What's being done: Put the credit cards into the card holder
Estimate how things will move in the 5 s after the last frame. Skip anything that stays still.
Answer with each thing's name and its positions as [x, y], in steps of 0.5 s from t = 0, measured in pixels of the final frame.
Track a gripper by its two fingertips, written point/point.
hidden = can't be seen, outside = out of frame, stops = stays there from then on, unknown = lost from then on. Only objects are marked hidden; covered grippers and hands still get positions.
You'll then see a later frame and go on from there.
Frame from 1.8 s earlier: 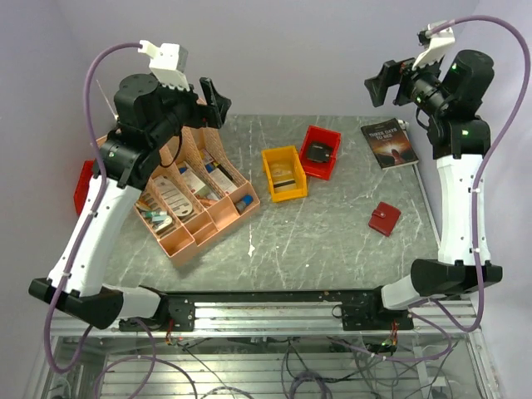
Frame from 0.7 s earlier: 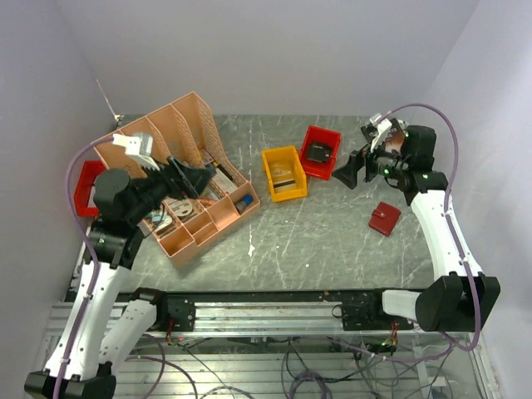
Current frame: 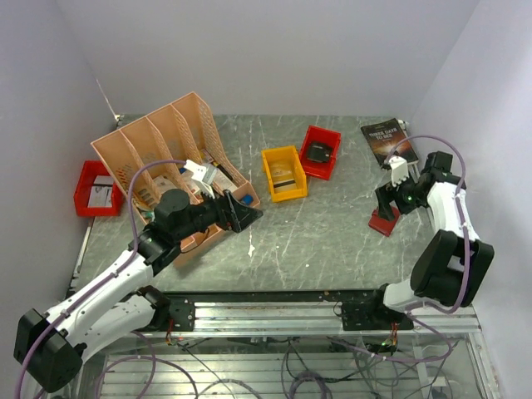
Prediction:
red card holder wallet: [384, 219] [384, 219] [384, 219] [383, 218] [338, 209] [310, 212] [299, 223] [297, 232] hidden [284, 237] [286, 227]
robot's left gripper: [245, 206]/[260, 212] [240, 203]/[257, 210] [239, 207]/[255, 212] [237, 212]/[253, 215] [253, 215]/[266, 216] [271, 231]/[287, 233] [279, 238]/[299, 243] [281, 234]/[306, 232] [280, 238]/[299, 236] [278, 240]/[278, 240] [275, 231]/[275, 231]
robot's right gripper: [378, 215]/[397, 203] [376, 217]/[385, 206] [378, 217]/[385, 208] [378, 216]/[379, 214] [350, 209]/[351, 208] [321, 206]/[322, 205] [303, 223]/[304, 222] [294, 231]/[294, 230] [291, 232]/[291, 231] [293, 234]/[293, 227] [304, 231]/[303, 215]

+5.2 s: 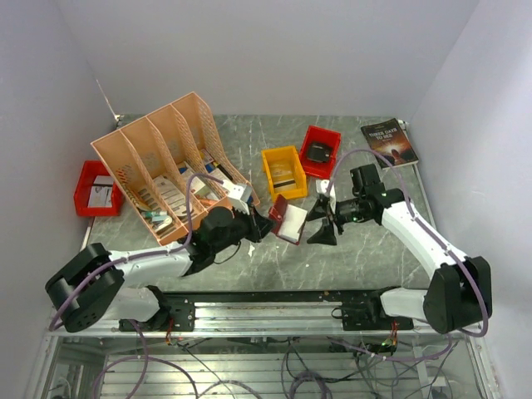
red card holder wallet: [288, 220] [296, 236] [300, 240] [302, 245] [304, 248] [309, 248] [306, 238] [304, 228] [317, 225] [323, 229] [325, 228]
robot's left gripper: [276, 223]/[276, 223] [282, 236]/[282, 236] [286, 239]/[286, 239] [288, 243]/[288, 243] [293, 244]/[293, 244] [294, 240]/[294, 240] [274, 215]/[281, 221] [255, 221]/[265, 223] [272, 234]/[282, 234] [283, 234]/[284, 234] [297, 241]/[298, 241]
robot's right gripper: [307, 240]/[306, 220] [319, 240]/[317, 217] [318, 242]/[317, 219] [311, 237]/[311, 215] [305, 239]/[304, 221] [304, 236]/[303, 232] [303, 227]/[303, 226] [306, 217]/[306, 217] [317, 215]/[317, 215] [331, 218]/[333, 219] [334, 207]/[341, 208]

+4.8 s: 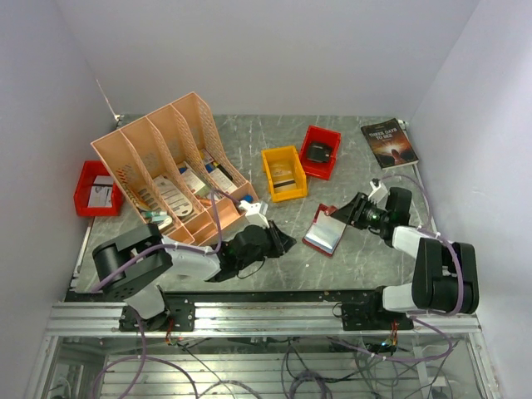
red card holder wallet: [325, 229] [326, 227] [319, 235] [309, 240] [307, 241] [305, 242] [304, 243] [303, 245] [303, 245] [306, 238] [309, 231]
robot's left gripper: [294, 240]/[295, 240] [298, 244]/[299, 244] [309, 240]/[310, 240] [308, 237]/[309, 237] [304, 229]/[305, 229] [303, 229]/[304, 229] [303, 229]/[305, 230] [306, 226]/[308, 227] [305, 228]/[307, 228] [293, 223]/[297, 223] [291, 244]/[299, 241]
robot's right gripper: [332, 213]/[337, 216] [335, 209]/[341, 210] [332, 219]/[333, 219] [325, 223]/[325, 224] [320, 225]/[321, 226] [320, 215]/[326, 215] [320, 219]/[328, 217] [316, 226]/[323, 221] [312, 230]/[312, 230] [321, 224]/[321, 224] [321, 219]/[321, 219]

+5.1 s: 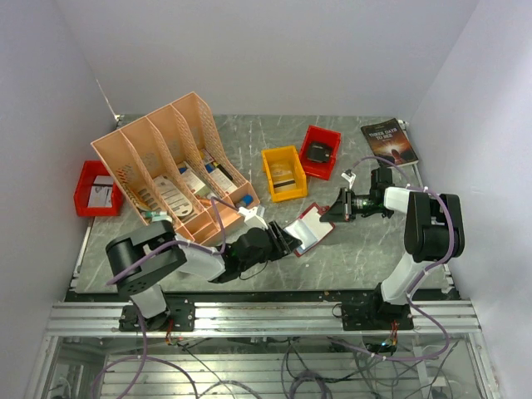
robot's left gripper: [292, 245]/[301, 241] [294, 245]/[303, 241] [300, 240]/[308, 237] [302, 237]/[310, 234] [315, 224]/[321, 222] [314, 226]/[320, 225] [312, 223]/[320, 221] [311, 217]/[320, 215] [310, 214]/[315, 213] [313, 218]/[317, 217] [315, 223]/[318, 223]
robot's right gripper: [321, 219]/[321, 219] [321, 219]/[321, 220] [321, 220]/[321, 220] [320, 221]/[321, 221] [320, 221]/[321, 221] [326, 214]/[330, 214] [332, 207]/[336, 203] [327, 214]/[336, 207] [321, 217]/[331, 210] [326, 218]/[327, 217] [322, 216]/[324, 214]

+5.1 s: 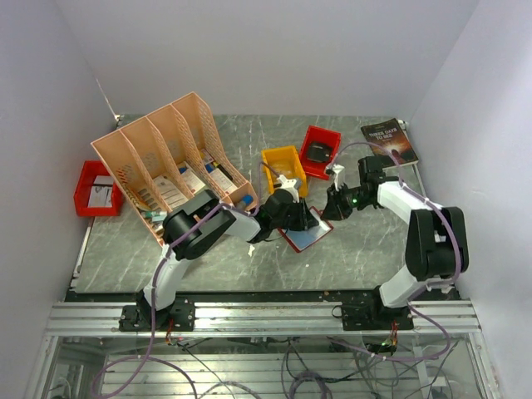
robot's left gripper: [315, 225]/[318, 225] [313, 232]/[317, 233] [300, 222]/[304, 223] [290, 230]/[294, 231] [302, 227]/[306, 228] [305, 232]/[309, 233] stops
robot's right gripper: [321, 218]/[322, 217] [321, 221]/[326, 217] [319, 218]/[326, 211] [324, 221]/[326, 219] [321, 228]/[322, 227] [317, 218]/[319, 216] [314, 228]/[316, 226] [320, 222]/[326, 215] [320, 231]/[328, 219] [320, 232]/[328, 221] [321, 220]/[329, 211]

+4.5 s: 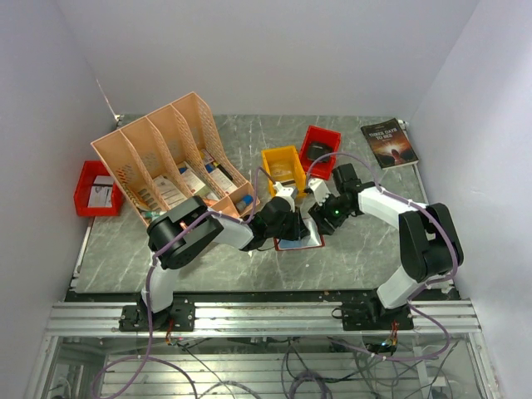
robot's left gripper: [306, 234]/[309, 235] [307, 235]/[310, 235] [309, 234]/[312, 234] [309, 233]/[313, 234] [305, 233]/[310, 233] [290, 220]/[295, 221] [252, 188]/[274, 191] [252, 184]/[276, 192] [249, 193]/[273, 200] [243, 198]/[267, 205] [243, 199]/[267, 205]
robot's right gripper: [320, 232]/[328, 221] [321, 220]/[329, 211] [320, 217]/[325, 211] [318, 224]/[319, 222] [317, 225]/[319, 223] [316, 221]/[318, 218] [322, 194]/[329, 177] [318, 148]/[325, 138] [310, 158]/[322, 143] [313, 160]/[323, 141] [312, 165]/[322, 146]

